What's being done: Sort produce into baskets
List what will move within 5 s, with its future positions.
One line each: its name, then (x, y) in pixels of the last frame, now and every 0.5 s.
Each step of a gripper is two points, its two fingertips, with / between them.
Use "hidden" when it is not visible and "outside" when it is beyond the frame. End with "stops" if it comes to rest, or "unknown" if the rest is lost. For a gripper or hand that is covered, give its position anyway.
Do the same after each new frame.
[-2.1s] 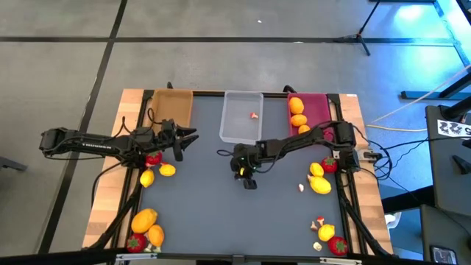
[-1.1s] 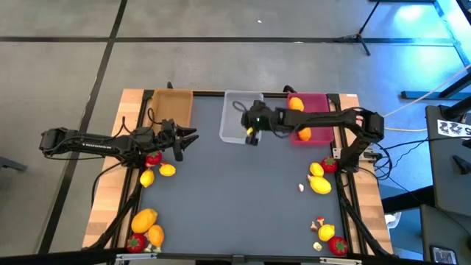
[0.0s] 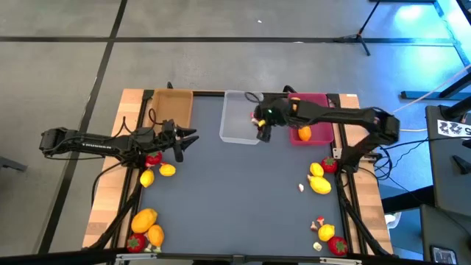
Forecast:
small mushroom: (301, 188) (301, 188) hidden hidden hidden hidden hidden hidden hidden hidden (238, 120)
robot's right gripper: (255, 124)/(258, 115) (276, 158)/(278, 148) (288, 178)/(291, 168) (297, 188)/(303, 181) (297, 189)/(303, 181) (301, 190)/(302, 188) (287, 185)/(288, 184) (265, 163)/(265, 161) (253, 132)/(253, 130) (251, 122)/(254, 117) (247, 153)/(249, 140)

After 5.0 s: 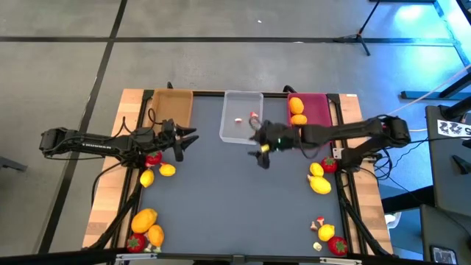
robot's left gripper: (196, 130)/(198, 136) (199, 128)/(199, 140) (197, 128)/(200, 140) (178, 138)/(184, 148) (178, 137)/(184, 148) (165, 140)/(172, 150) (156, 141)/(167, 156) (155, 144)/(168, 157) (150, 147)/(161, 161) (151, 148)/(161, 163) (153, 151)/(159, 163)
robot's right gripper: (247, 153)/(249, 140) (248, 172)/(251, 158) stops

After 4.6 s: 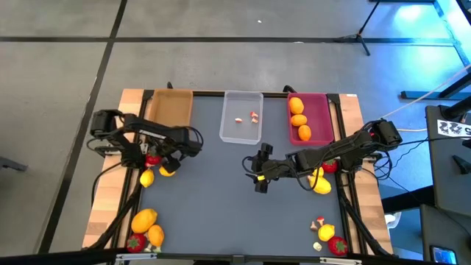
red tomato: (154, 157) (157, 155) (161, 152) (166, 146) (175, 124) (173, 107) (167, 103) (167, 103) (169, 102) (170, 104) hidden
robot's left gripper: (151, 148)/(161, 163) (154, 152)/(160, 162) (157, 150)/(160, 160) (167, 142)/(171, 152) (171, 119)/(177, 129) (168, 100)/(176, 107) (164, 99)/(172, 105) (162, 97)/(172, 104) (162, 95)/(173, 103) (167, 99)/(177, 107) (177, 119)/(184, 129)

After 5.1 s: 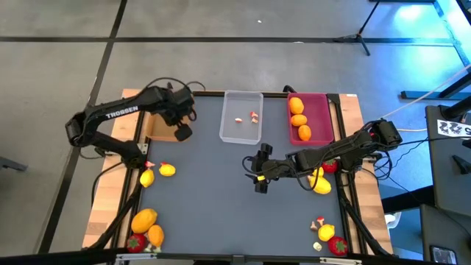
small yellow lemon: (167, 170) (167, 170) (167, 170) (167, 170) hidden (202, 169) (221, 168) (227, 166) (229, 165) stops
robot's left gripper: (178, 123)/(185, 133) (176, 144)/(181, 156) (167, 159)/(171, 172) (163, 164)/(167, 177) (168, 168)/(170, 176) (193, 166)/(194, 174) (224, 165)/(224, 174) (229, 161)/(229, 171) stops
robot's right gripper: (246, 174)/(248, 160) (246, 174)/(248, 160) (246, 175)/(248, 161) (246, 175)/(248, 161) (246, 177)/(248, 163) (244, 174)/(246, 160) (239, 173)/(241, 159) (232, 177)/(233, 161) (231, 170)/(233, 159) (230, 166)/(235, 151) (229, 167)/(230, 155)

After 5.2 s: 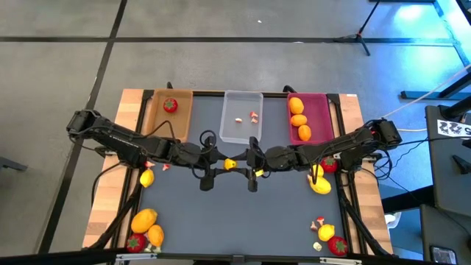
small yellow lemon: (230, 163) (239, 157) (254, 145) (289, 125) hidden hidden hidden (296, 135) stops
robot's left gripper: (230, 162)/(230, 171) (229, 159)/(229, 173) (217, 159)/(219, 172) stops
robot's right gripper: (229, 167)/(230, 159) (231, 167)/(231, 161) (252, 147)/(254, 141) (284, 125)/(288, 120) (293, 128)/(297, 125) (294, 130)/(299, 128) (291, 132)/(300, 127) (285, 131)/(294, 125) (288, 152)/(294, 144) (297, 161)/(305, 154) (298, 163)/(309, 153)

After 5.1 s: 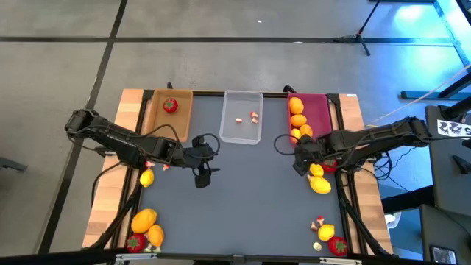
small yellow lemon: (316, 170) (316, 170) (316, 170) (317, 170) (315, 169) (312, 160) hidden hidden (313, 115) (313, 109) (313, 107)
robot's right gripper: (298, 164)/(310, 154) (304, 172)/(314, 163) (310, 173)/(319, 164) (311, 172)/(317, 165) (310, 169)/(315, 164) (304, 161)/(310, 155) (308, 141)/(314, 137) (309, 123)/(316, 119) (310, 111)/(317, 108) (309, 102)/(316, 99) (307, 104)/(318, 100)

